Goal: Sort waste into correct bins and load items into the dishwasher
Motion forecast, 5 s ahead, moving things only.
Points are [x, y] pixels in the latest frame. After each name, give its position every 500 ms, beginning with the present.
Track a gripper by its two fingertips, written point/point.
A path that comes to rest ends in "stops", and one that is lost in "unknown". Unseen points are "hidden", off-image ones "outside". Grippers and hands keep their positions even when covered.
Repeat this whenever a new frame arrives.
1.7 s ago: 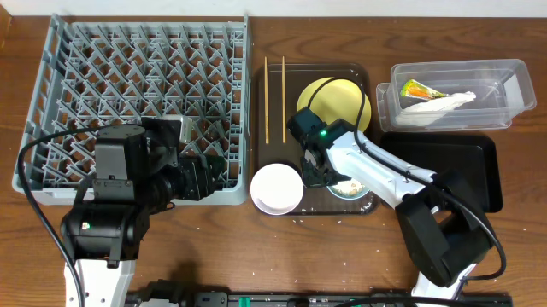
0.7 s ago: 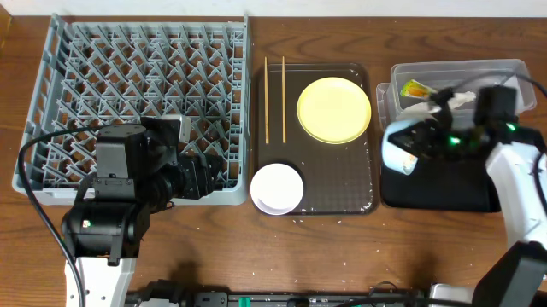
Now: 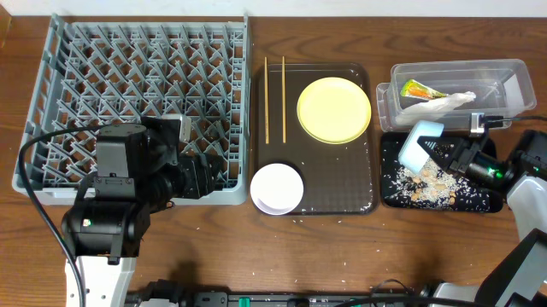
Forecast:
light blue bowl: [420, 146] [419, 148] [419, 150] [418, 152] [416, 150] [415, 145] [415, 151] [412, 153] [372, 167] [348, 176] [346, 178]
robot's left gripper: [195, 157]/[221, 159] [194, 157]/[222, 159] [194, 157]/[222, 159] [194, 157]/[222, 159] [194, 157]/[222, 159] [194, 157]/[222, 159] [194, 157]/[222, 159] [194, 157]/[222, 159] [194, 157]/[222, 159] [194, 153]/[222, 155] [204, 117]/[232, 116]
robot's right gripper: [420, 139]/[420, 139] [420, 142]/[420, 142] [418, 141]/[418, 141] [417, 143]/[417, 143] [416, 145]/[416, 145] [416, 140]/[416, 140] [414, 145]/[414, 145] [410, 145]/[410, 145] [361, 165]/[361, 165] [320, 189]/[327, 187] [321, 122]/[352, 118]

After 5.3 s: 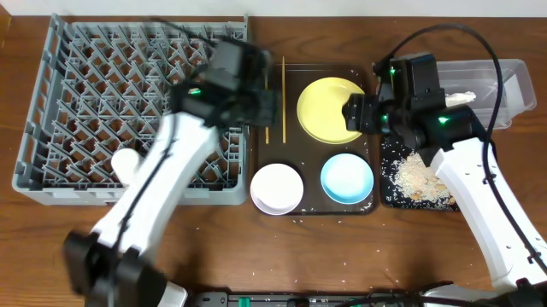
wooden chopstick: [284, 100] [284, 100] [284, 100] [282, 100] [282, 96] [273, 84] [225, 90] [227, 100] [228, 108] stops
robot's left gripper: [253, 104]/[281, 107] [273, 104]/[298, 109] [275, 107]/[291, 110] [278, 103]/[291, 105] [281, 109]/[284, 110] [271, 91]/[273, 91] [224, 97]/[226, 97] [226, 110]/[233, 110] [251, 91]/[260, 91] [266, 102]/[275, 103] [263, 111]/[272, 112]
robot's right gripper: [343, 110]/[374, 112] [340, 117]/[376, 120] [341, 121]/[376, 124] stops

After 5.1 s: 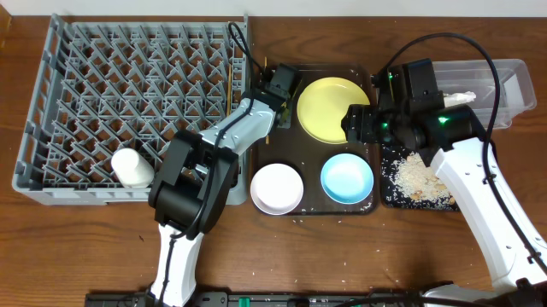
wooden chopstick: [267, 100] [277, 101] [271, 105] [254, 112] [238, 119] stops
robot's left gripper: [264, 110]/[273, 112] [278, 113]/[280, 113] [277, 93]/[278, 93] [226, 104]/[227, 104] [223, 109]/[236, 109] [219, 97]/[243, 98] [232, 119]/[256, 121] [280, 128]/[302, 134] [315, 156]/[331, 163] [326, 165]/[332, 167] [329, 171]/[330, 172]
robot's right gripper: [343, 123]/[375, 126] [343, 123]/[375, 126] [343, 124]/[375, 127] [343, 124]/[375, 127] [343, 124]/[375, 127] [341, 122]/[376, 125] [338, 154]/[355, 154] [397, 134]/[411, 144] [409, 138]/[428, 154] [404, 134]/[437, 159] [404, 134]/[437, 159]

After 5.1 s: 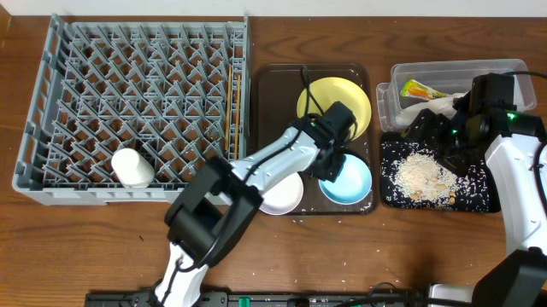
light blue bowl: [345, 179] [249, 134] [168, 99] [168, 101] [179, 103] [190, 112] [197, 121] stops
pinkish white bowl: [277, 188] [277, 188] [277, 188] [277, 188] [277, 188] [277, 188] [277, 188] [277, 188] [301, 180] [315, 176] [317, 179]
robot's left gripper: [326, 169]/[327, 169] [233, 110]/[234, 110] [149, 98]/[151, 98] [151, 96]/[152, 97] [162, 94]/[167, 97] [184, 99]/[198, 105] [242, 111]/[244, 111] [283, 174]/[284, 175] [324, 179]/[325, 179] [300, 160]/[313, 165] [288, 167]/[304, 174]

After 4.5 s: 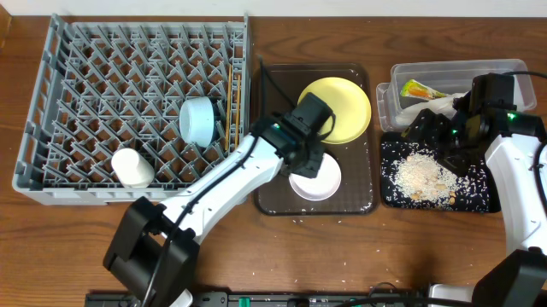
pinkish white bowl: [315, 176] [317, 179] [312, 172] [230, 126] [131, 101] [121, 102] [130, 104] [139, 107] [146, 109] [151, 112] [155, 114]
robot's left gripper: [300, 160]/[313, 165] [288, 167]/[304, 174] [301, 167]/[303, 168] [194, 114]/[195, 114] [96, 100]/[97, 100] [103, 102]/[105, 102] [104, 101]/[105, 101] [120, 99]/[124, 100] [147, 100]/[165, 103] [195, 100]/[197, 100] [211, 104]/[212, 104]

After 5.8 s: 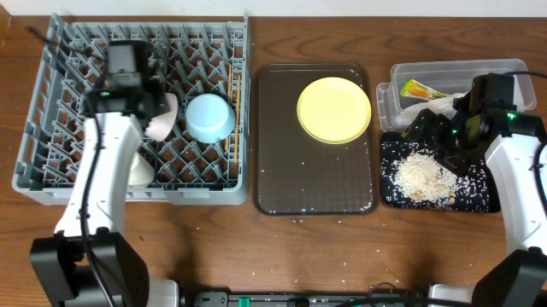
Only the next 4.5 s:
yellow plate: [334, 110] [334, 110] [334, 110] [334, 110] [334, 110] [334, 110] [334, 110] [328, 115] [317, 119] [315, 114]
robot's left gripper: [140, 103]/[142, 102] [156, 113]/[158, 113] [171, 109]/[176, 108] [244, 108]/[270, 113] [258, 119]/[286, 124] [249, 122]/[279, 128] [238, 125]/[270, 132] [238, 127]/[269, 134] [237, 127]/[270, 134] [239, 123]/[281, 132]
robot's right gripper: [404, 134]/[437, 159] [404, 134]/[437, 159] [404, 134]/[437, 159] [404, 134]/[437, 159] [404, 133]/[437, 159] [378, 106]/[392, 119] [333, 114]/[350, 131] [336, 135]/[349, 151] [347, 149]/[347, 149] [345, 117]/[345, 117]

